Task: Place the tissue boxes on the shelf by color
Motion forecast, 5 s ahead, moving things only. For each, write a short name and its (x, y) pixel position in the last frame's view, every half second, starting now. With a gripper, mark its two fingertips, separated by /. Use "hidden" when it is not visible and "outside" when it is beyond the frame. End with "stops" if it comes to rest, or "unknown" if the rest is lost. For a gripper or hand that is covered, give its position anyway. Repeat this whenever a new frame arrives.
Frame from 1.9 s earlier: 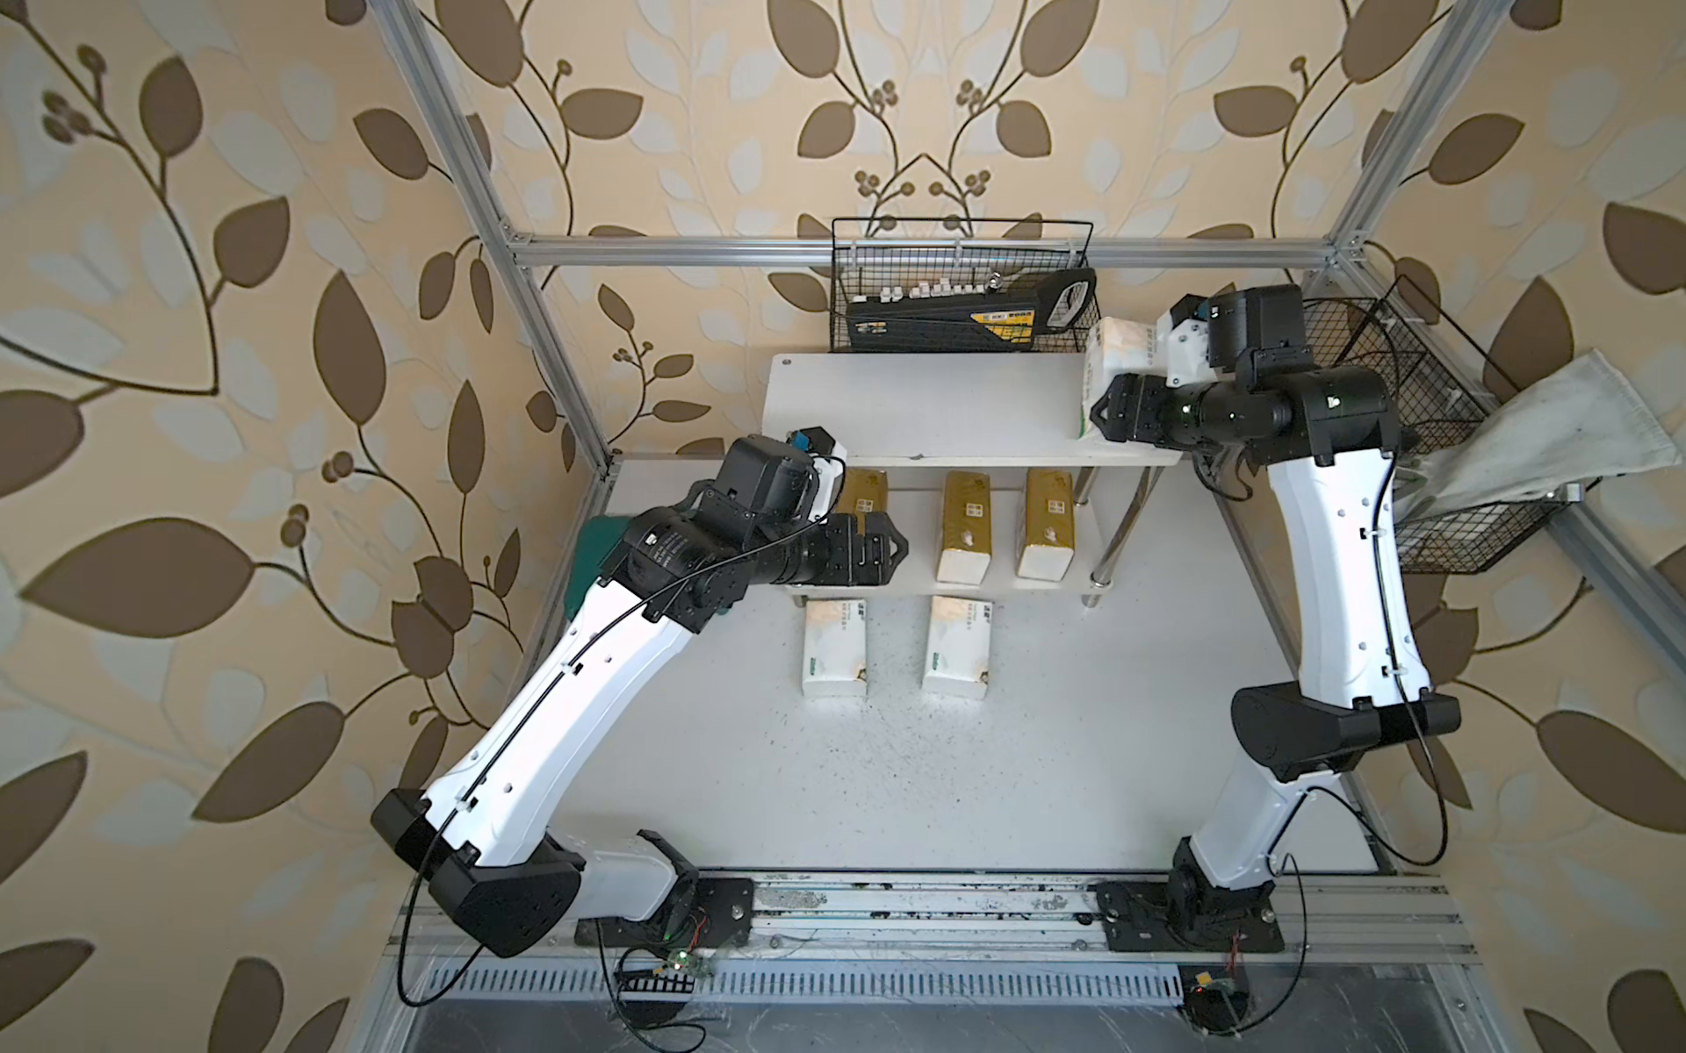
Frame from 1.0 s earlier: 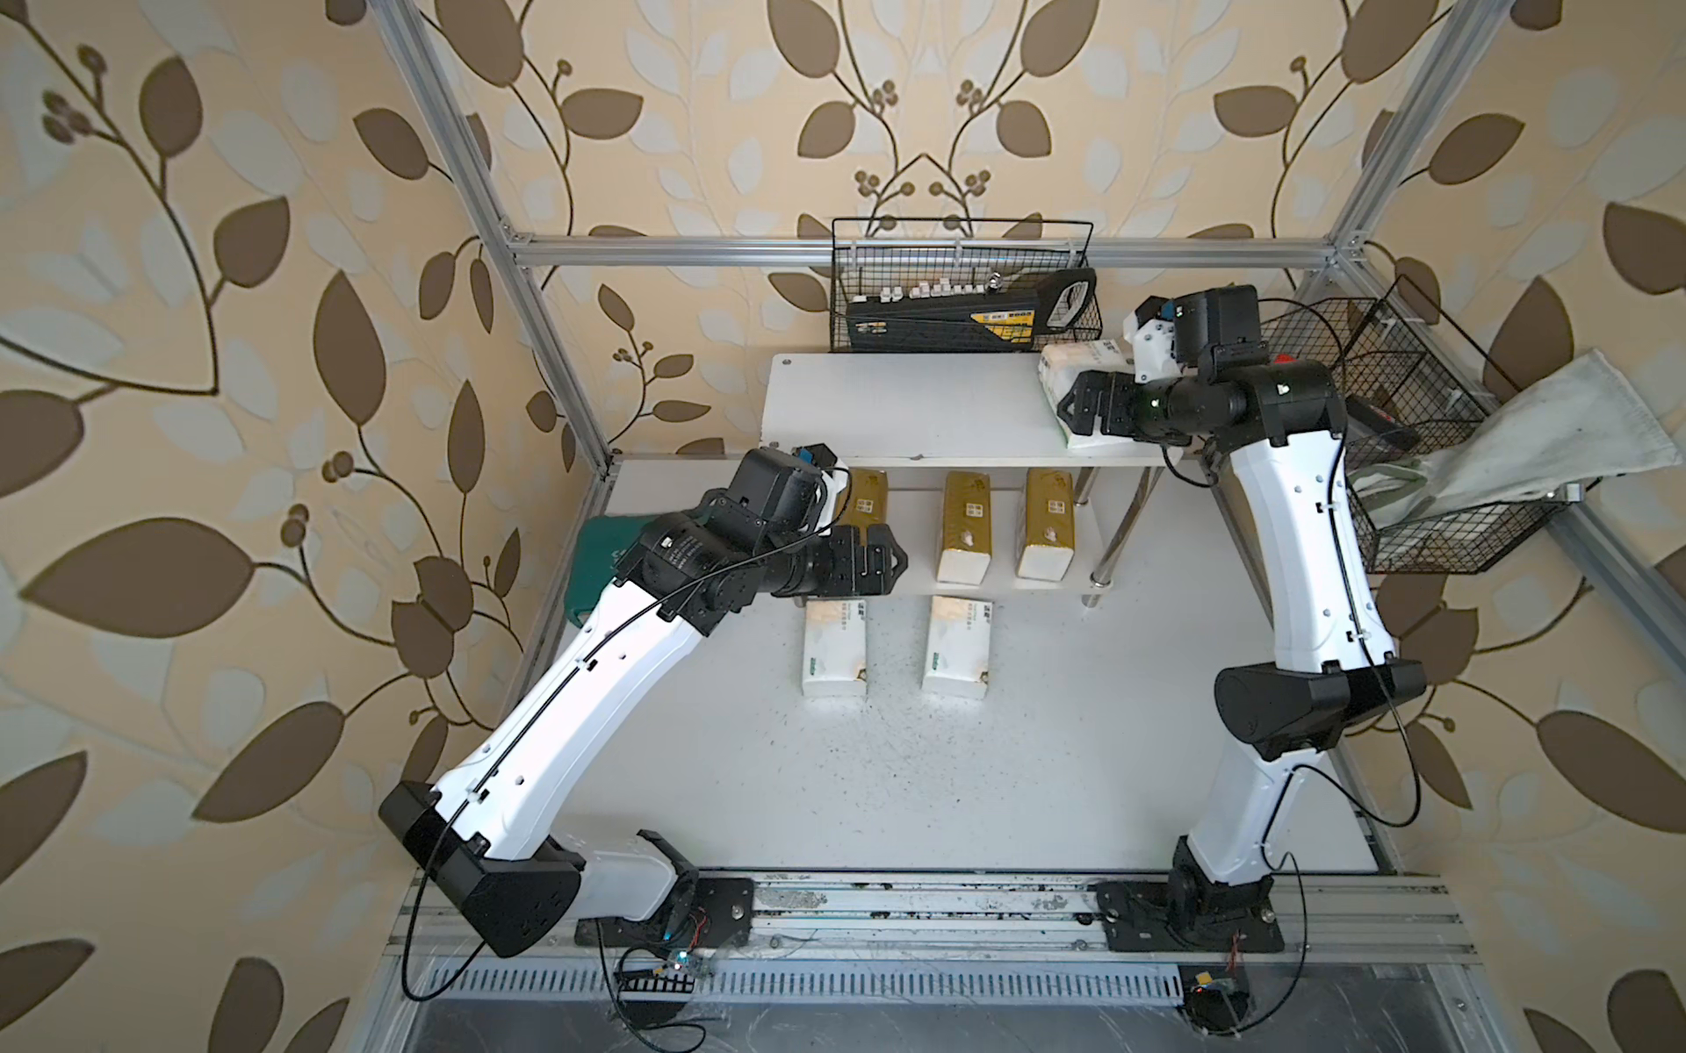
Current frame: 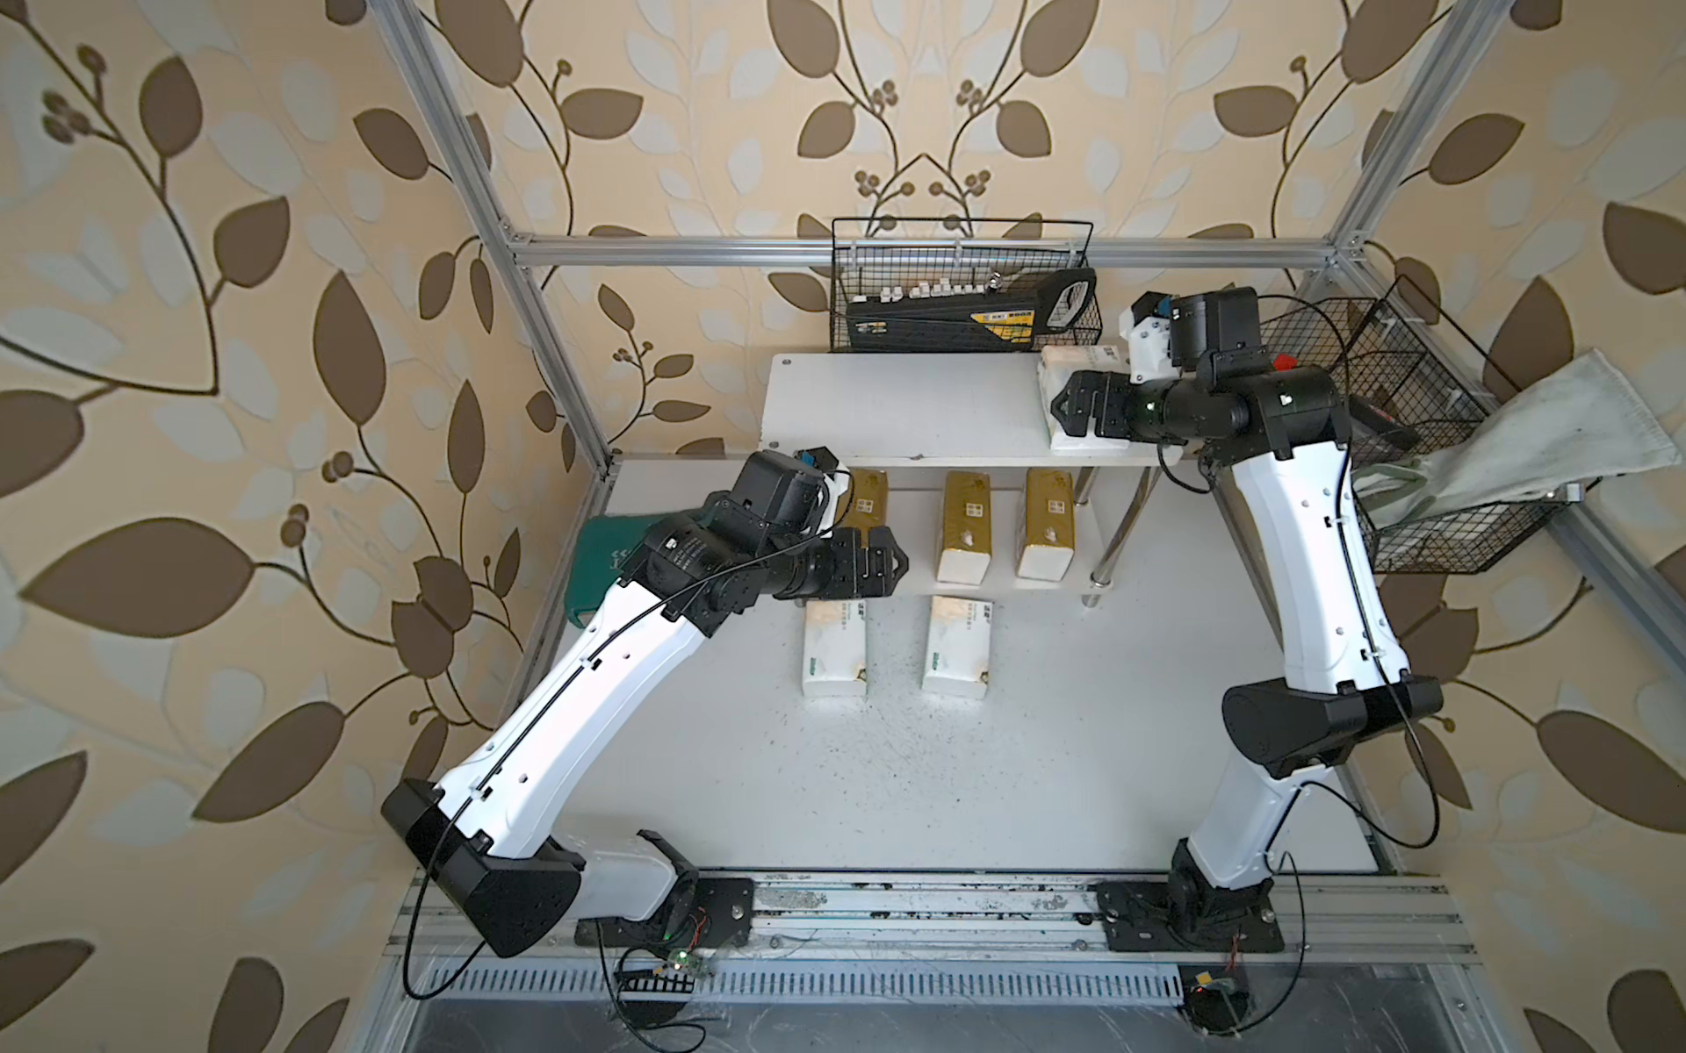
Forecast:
white tissue pack: (956, 645) (956, 645) (956, 645) (956, 645) (956, 645) (956, 645) (956, 645) (956, 645) (956, 646) (956, 666) (956, 704)
robot's left gripper: (835, 570)/(906, 565) (836, 568)/(907, 564) (839, 569)/(909, 564) (819, 603)/(889, 597) (778, 681)/(847, 671) (777, 693)/(845, 682) (780, 691)/(848, 679) (782, 692)/(850, 681) (784, 692)/(851, 680) (786, 684)/(854, 673) (789, 670)/(856, 657)
robot's right gripper: (1056, 405)/(1127, 413) (1058, 401)/(1128, 410) (1073, 399)/(1146, 408) (1015, 555)/(1087, 542) (932, 712)/(1003, 697) (922, 684)/(992, 683) (921, 673)/(988, 675) (922, 680)/(988, 681) (924, 682)/(985, 680) (935, 699)/(988, 696) (951, 760)/(1000, 747)

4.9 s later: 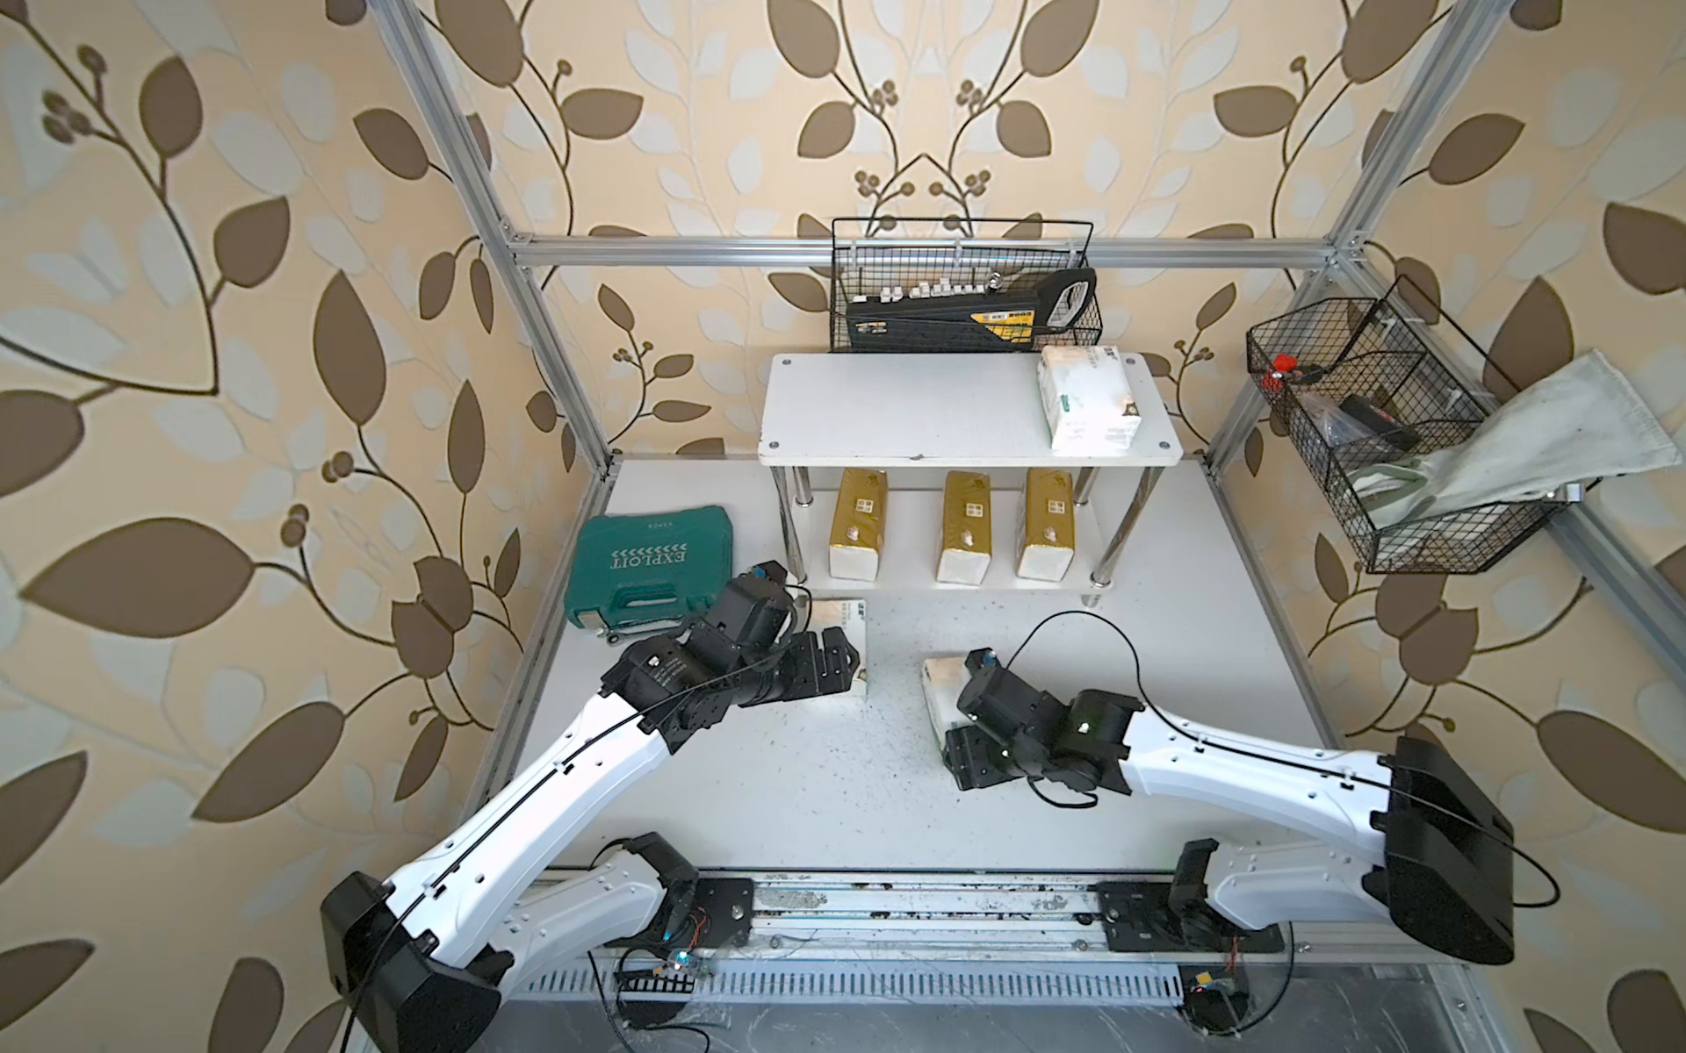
white tissue pack: (956, 706) (951, 698) (948, 584) (977, 396) (967, 373) (974, 379) (960, 394) stops
robot's left gripper: (789, 671)/(856, 659) (786, 651)/(855, 639) (767, 593)/(840, 578) stops
robot's right gripper: (947, 758)/(998, 745) (946, 755)/(995, 739) (931, 654)/(982, 632) (942, 456)/(1003, 449) (936, 419)/(993, 417) (945, 427)/(1002, 426) (937, 428)/(1004, 426) stops

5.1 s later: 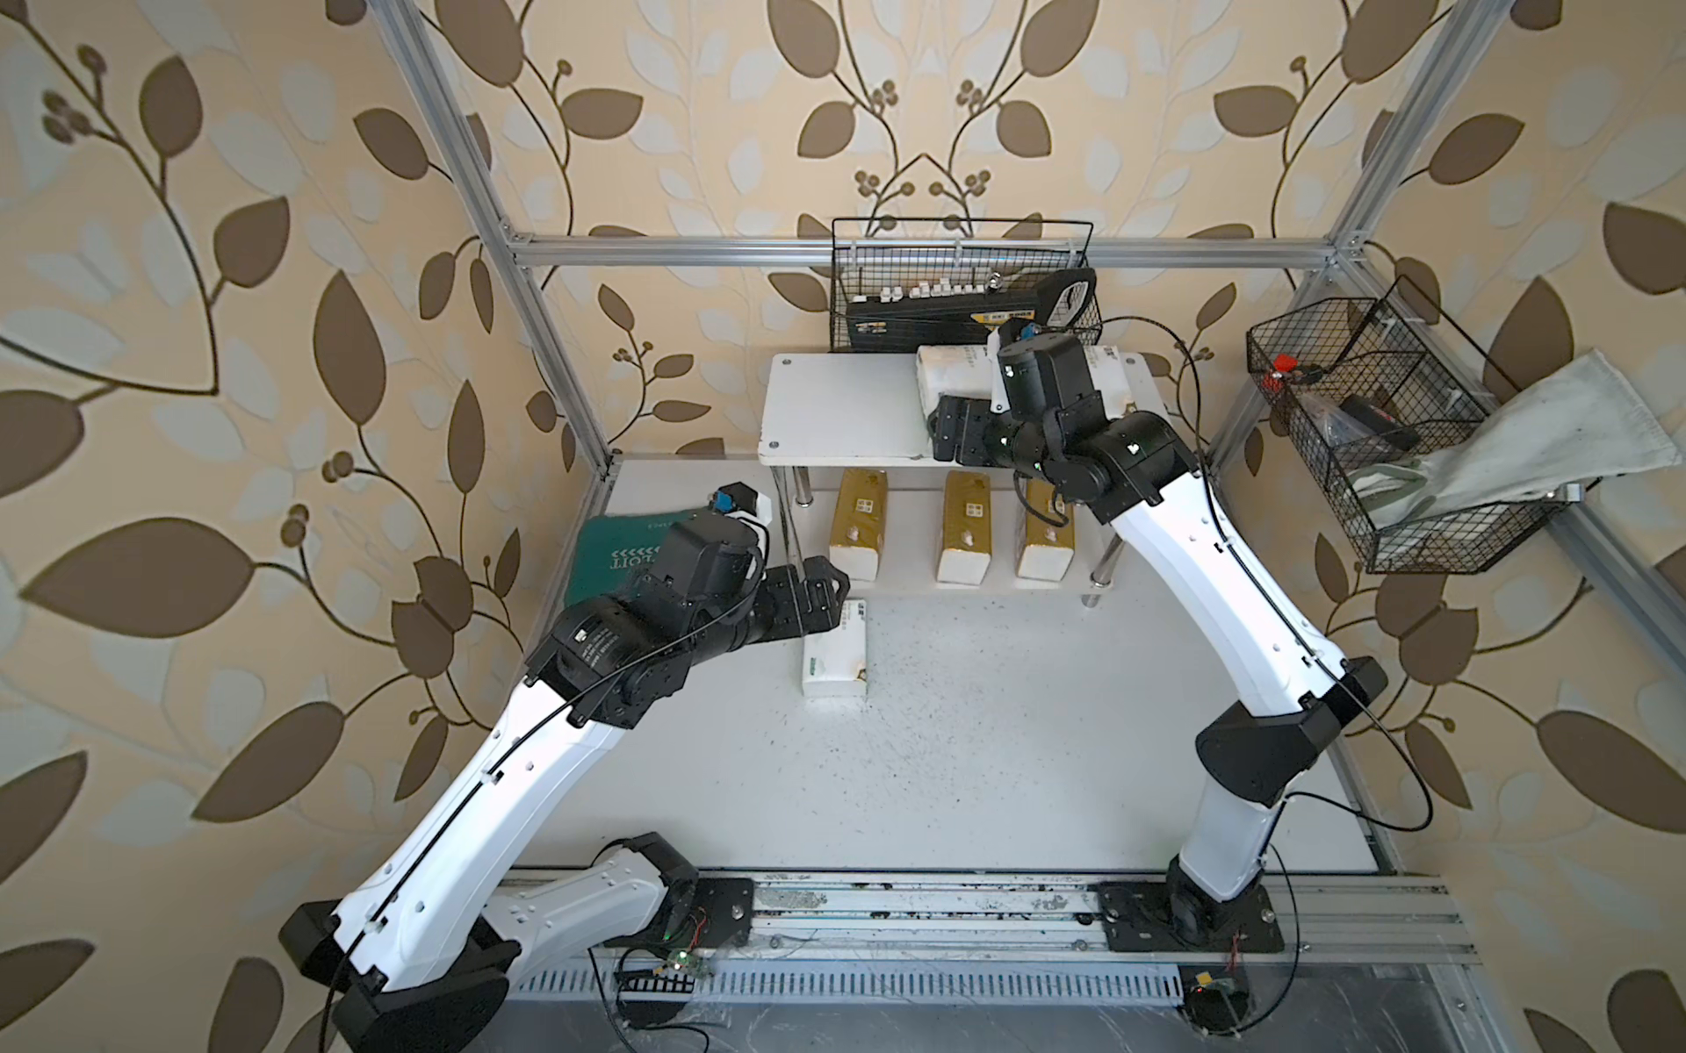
robot's left gripper: (773, 596)/(846, 583) (772, 597)/(845, 583) (772, 597)/(846, 584) (774, 597)/(847, 584) (773, 597)/(847, 584) (774, 597)/(847, 584) (774, 607)/(847, 595) (774, 680)/(845, 670) (790, 684)/(857, 678) (801, 682)/(866, 681) (806, 674)/(871, 671)
robot's right gripper: (933, 421)/(999, 427) (927, 420)/(1000, 430) (925, 421)/(999, 428) (933, 424)/(1009, 429) (949, 416)/(1024, 424) (958, 419)/(1033, 427) (950, 435)/(1024, 440) (926, 610)/(995, 584) (944, 718)/(1013, 694) (961, 721)/(1032, 703) (966, 722)/(1037, 705)

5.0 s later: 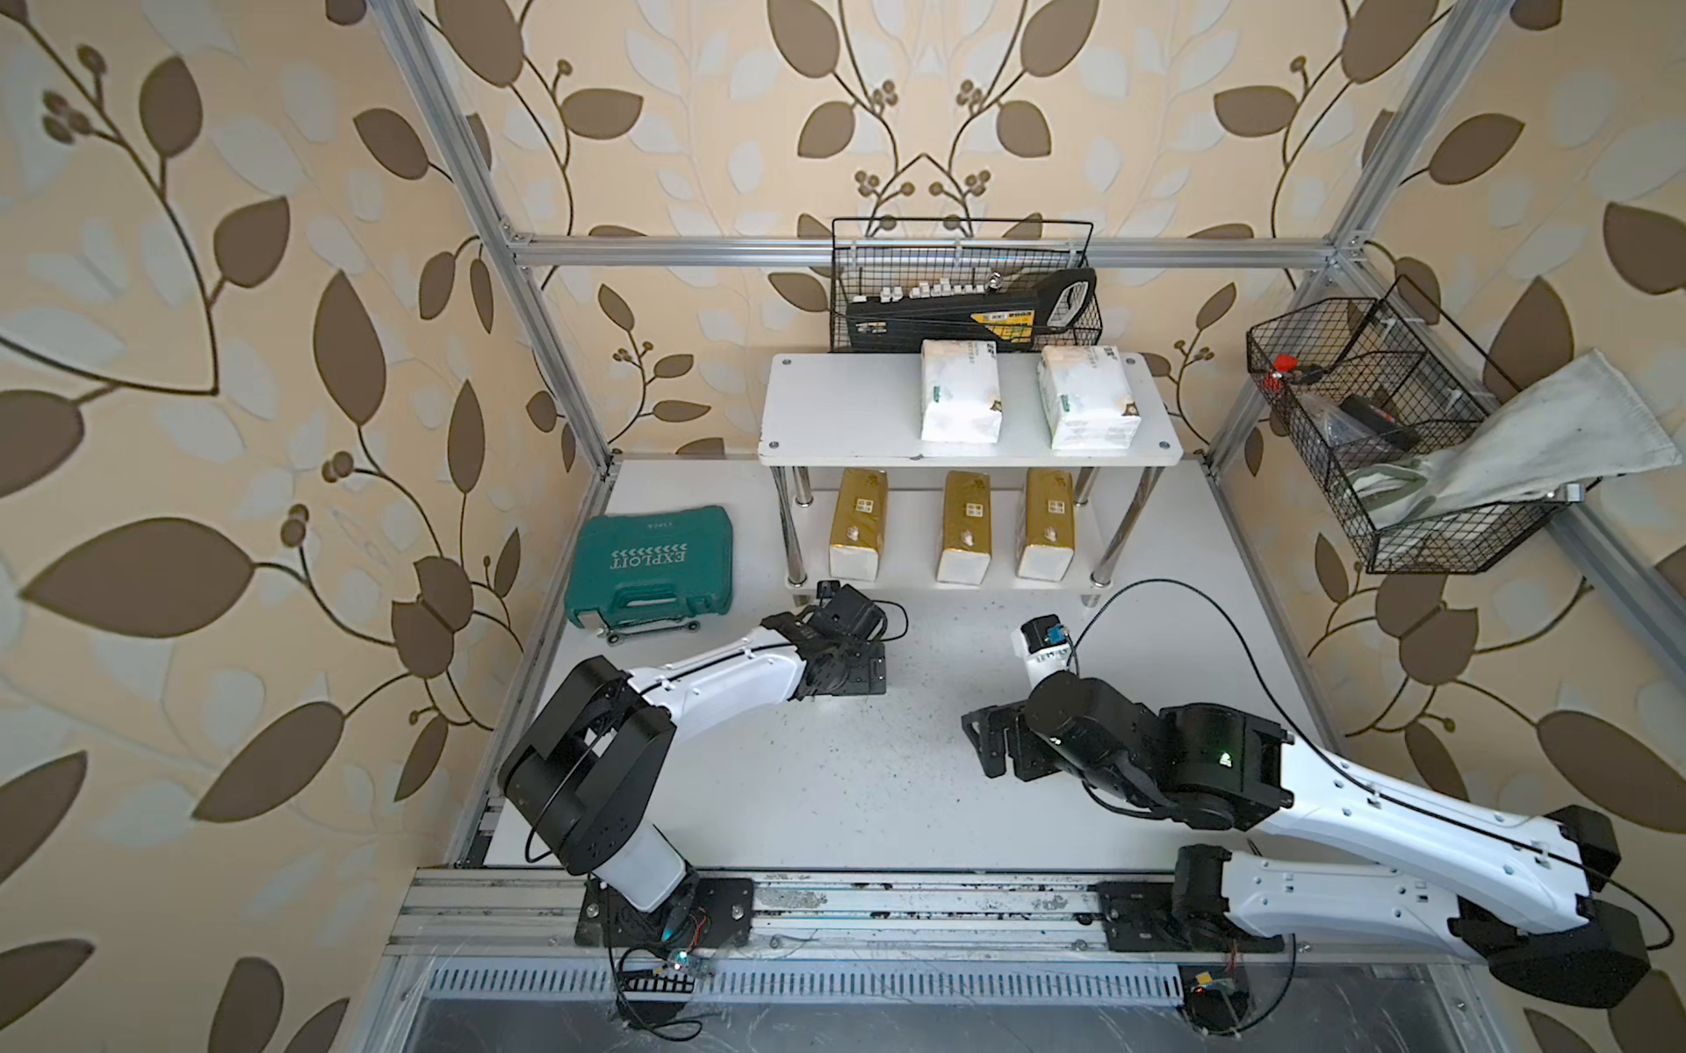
robot's left gripper: (806, 674)/(871, 671) (801, 669)/(866, 655) (803, 677)/(864, 655) (813, 674)/(872, 650) (812, 672)/(872, 649) (812, 663)/(877, 646) (720, 660)/(789, 626) (671, 666)/(741, 626) (677, 666)/(746, 627) stops
robot's right gripper: (966, 722)/(1037, 705) (968, 729)/(1039, 711) (963, 730)/(1034, 712) (963, 731)/(1034, 713) (961, 732)/(1032, 714) (951, 731)/(1022, 713) (864, 729)/(931, 700) (814, 684)/(878, 660) stops

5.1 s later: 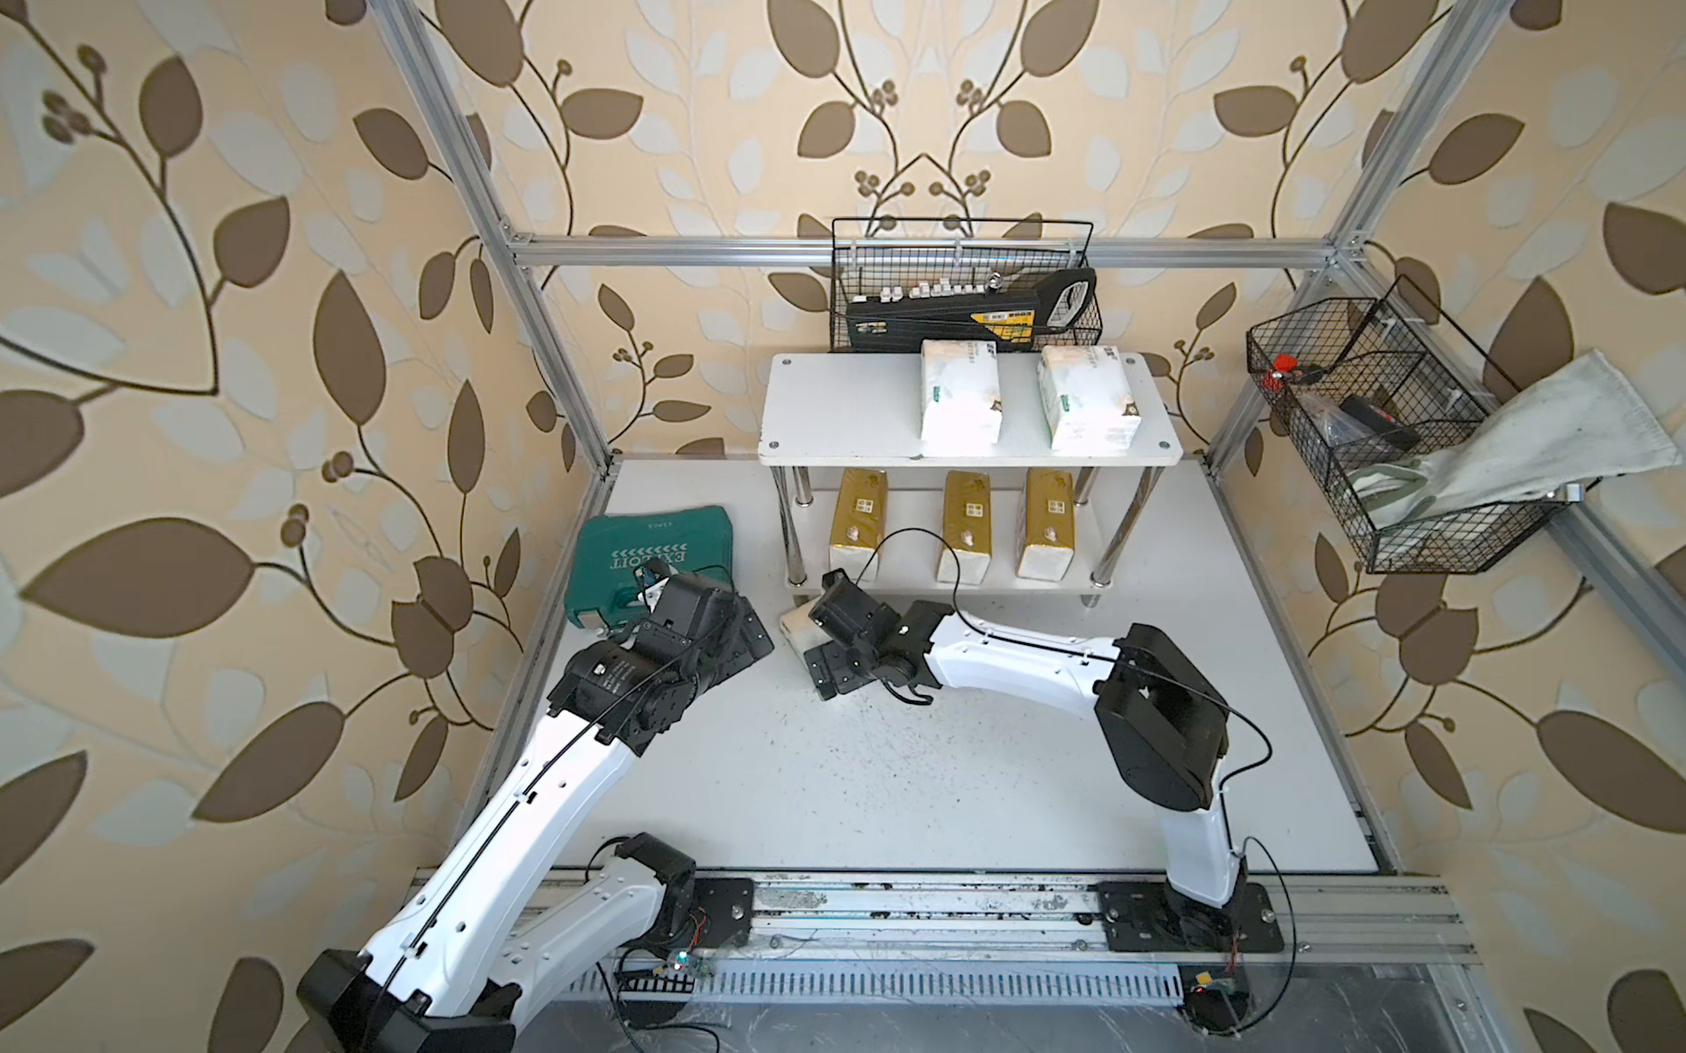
white tissue pack: (830, 642) (822, 655) (814, 669) (806, 682) (818, 559) (830, 437) (835, 372) (826, 396) (827, 410) stops
robot's left gripper: (685, 664)/(753, 625) (687, 663)/(754, 624) (686, 664)/(754, 625) (673, 640)/(743, 597) (618, 556)/(700, 513) (609, 544)/(692, 502) (641, 553)/(716, 511) (652, 560)/(725, 517) (657, 559)/(729, 517) (681, 549)/(749, 508) (730, 531)/(793, 491)
robot's right gripper: (819, 670)/(879, 644) (816, 678)/(875, 651) (825, 686)/(869, 664) (820, 732)/(864, 701) (807, 615)/(862, 587) (797, 443)/(861, 432) (818, 422)/(879, 417) (809, 425)/(881, 423) (796, 423)/(873, 421) (794, 404)/(875, 401) (849, 407)/(931, 403)

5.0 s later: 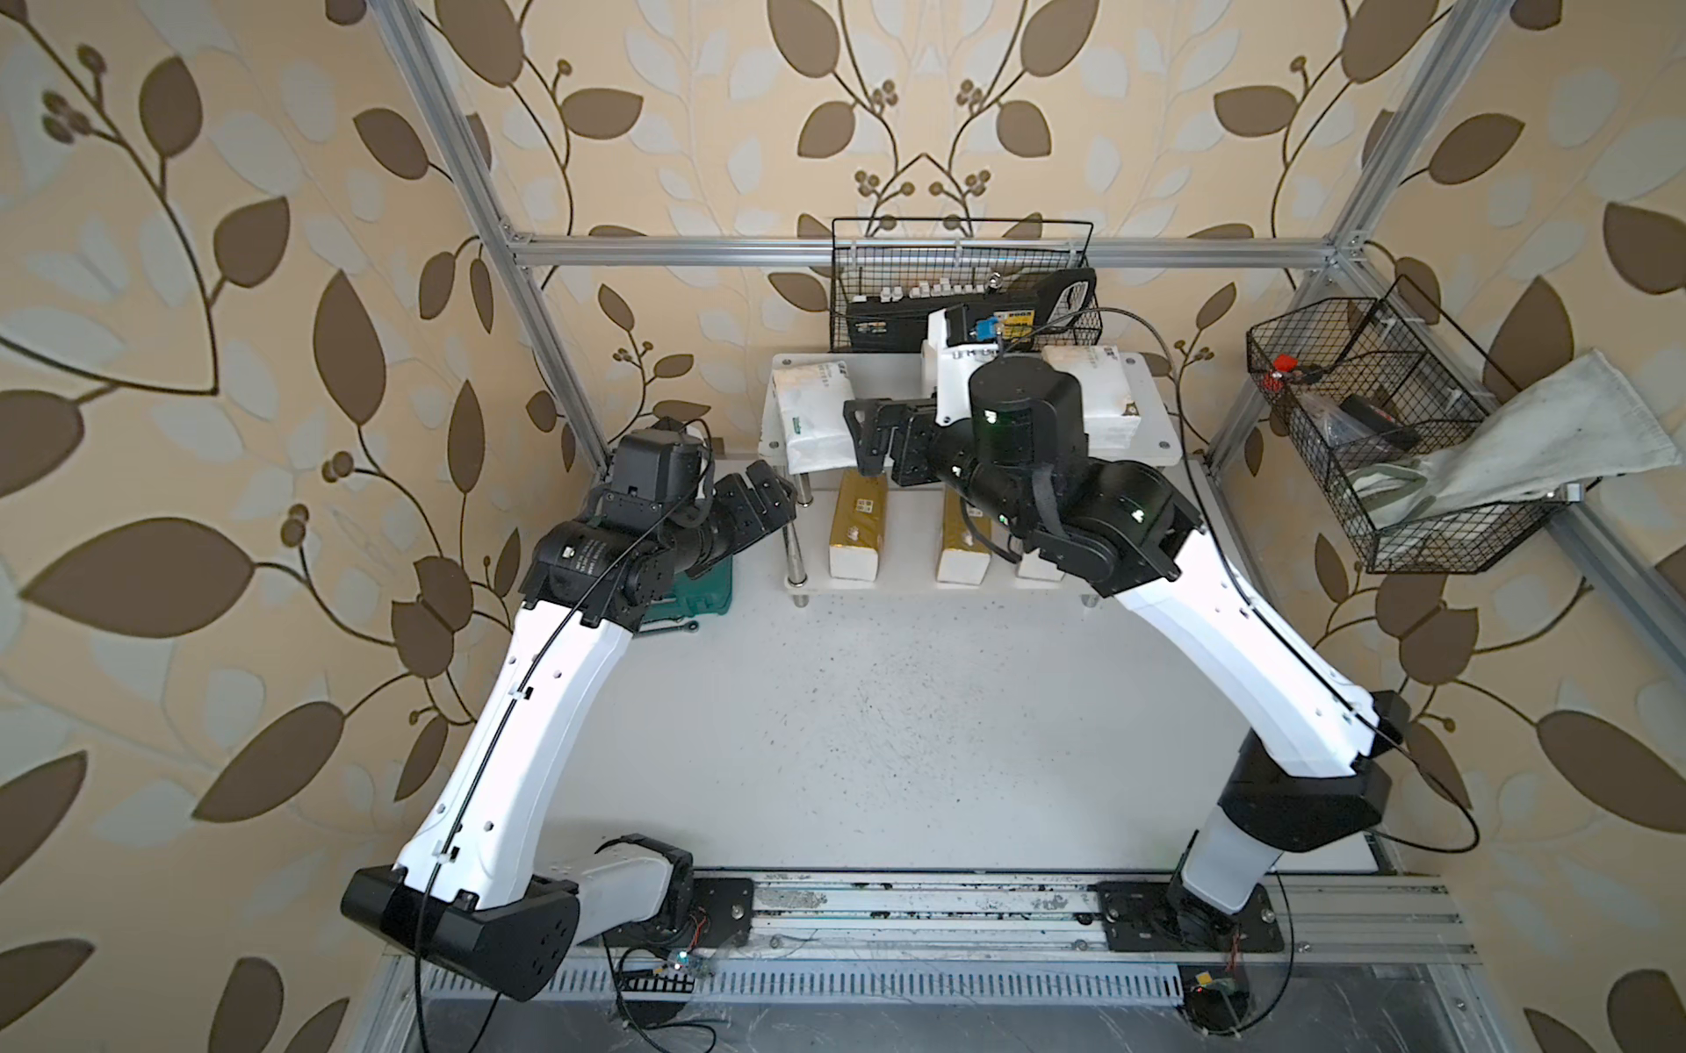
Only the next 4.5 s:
robot's left gripper: (730, 531)/(793, 491) (748, 495)/(811, 456) (747, 482)/(812, 447) (751, 479)/(816, 445) (746, 475)/(810, 441) (731, 484)/(798, 451) (633, 560)/(715, 542) (627, 592)/(699, 580) (639, 624)/(703, 612) (648, 627)/(709, 616)
robot's right gripper: (849, 407)/(931, 403) (972, 479)/(1051, 474) (1047, 534)/(1128, 533) (1099, 603)/(1182, 607) (1101, 633)/(1184, 640) (1095, 631)/(1181, 635) (1172, 561)/(1251, 593) (1144, 598)/(1217, 617) (1099, 622)/(1166, 628) (1093, 599)/(1159, 603)

